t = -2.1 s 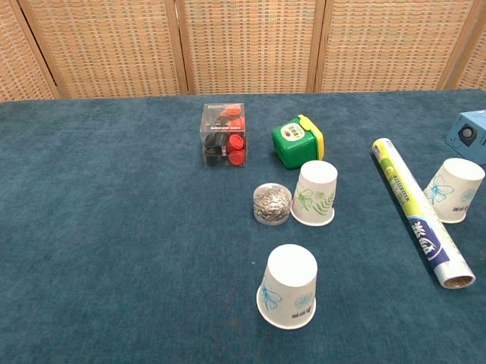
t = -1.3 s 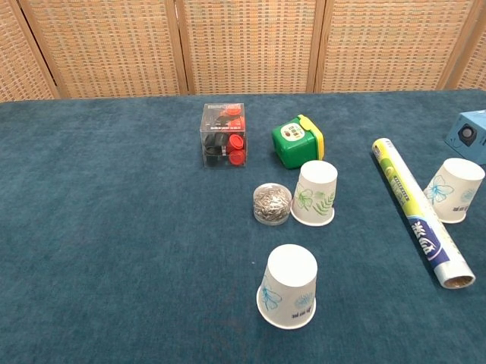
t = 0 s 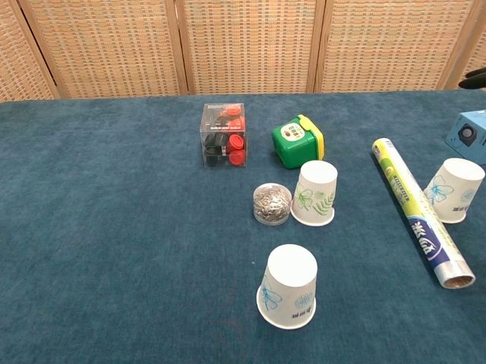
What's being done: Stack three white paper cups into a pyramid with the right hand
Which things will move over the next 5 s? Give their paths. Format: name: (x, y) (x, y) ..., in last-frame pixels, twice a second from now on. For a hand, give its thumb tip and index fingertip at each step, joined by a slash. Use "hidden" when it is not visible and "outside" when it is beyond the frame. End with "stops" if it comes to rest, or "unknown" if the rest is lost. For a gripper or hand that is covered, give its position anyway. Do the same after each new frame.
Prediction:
white paper cup with blue flowers: (288, 287) (288, 287) (288, 287) (288, 287) (288, 287) (288, 287) (289, 288) (294, 293) (299, 285) (335, 241) (378, 191)
black and silver robot hand: (484, 216)/(459, 84) (461, 250)/(390, 122) (416, 278)/(342, 147) (374, 300)/(303, 179) (344, 298)/(280, 202) (326, 304)/(267, 220) (315, 309)/(267, 240) (308, 312)/(279, 265) (311, 304)/(286, 259) (346, 257)/(324, 213) (388, 203)/(368, 161)

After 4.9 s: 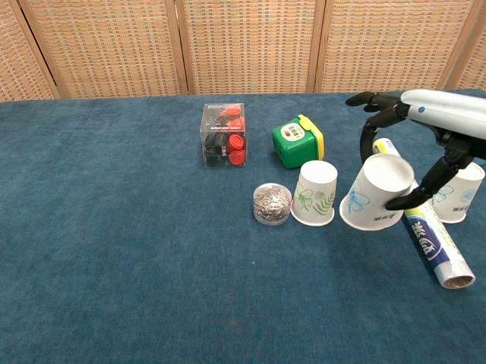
white paper cup with blue flowers: (377, 193) (385, 184) (378, 184) (369, 185) (366, 187) (363, 191) stops
black and silver robot hand: (387, 206)/(366, 163) (393, 194)/(377, 154) (385, 193)/(370, 154) (374, 193)/(361, 157) (371, 193)/(358, 158) (370, 195)/(353, 158) (380, 188)/(354, 142) (421, 171)/(392, 121) (465, 183)/(437, 134) (460, 193)/(437, 148) (456, 194)/(441, 160)

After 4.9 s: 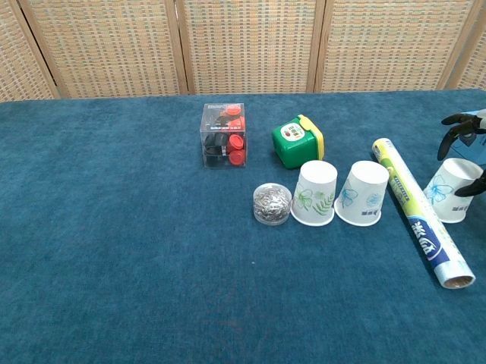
white paper cup with blue flowers: (452, 191) (453, 193) (452, 179) (444, 140) (412, 115) (366, 132) (355, 140) (354, 142) (350, 148) stops
black and silver robot hand: (456, 193)/(440, 159) (455, 195)/(444, 164) (454, 182)/(445, 152) (448, 144)/(436, 111) (417, 119)/(403, 83) (370, 135)/(355, 100) (358, 144)/(344, 111) (357, 145)/(343, 113) (352, 151)/(339, 119) (358, 147)/(327, 87) (437, 138)/(397, 56)

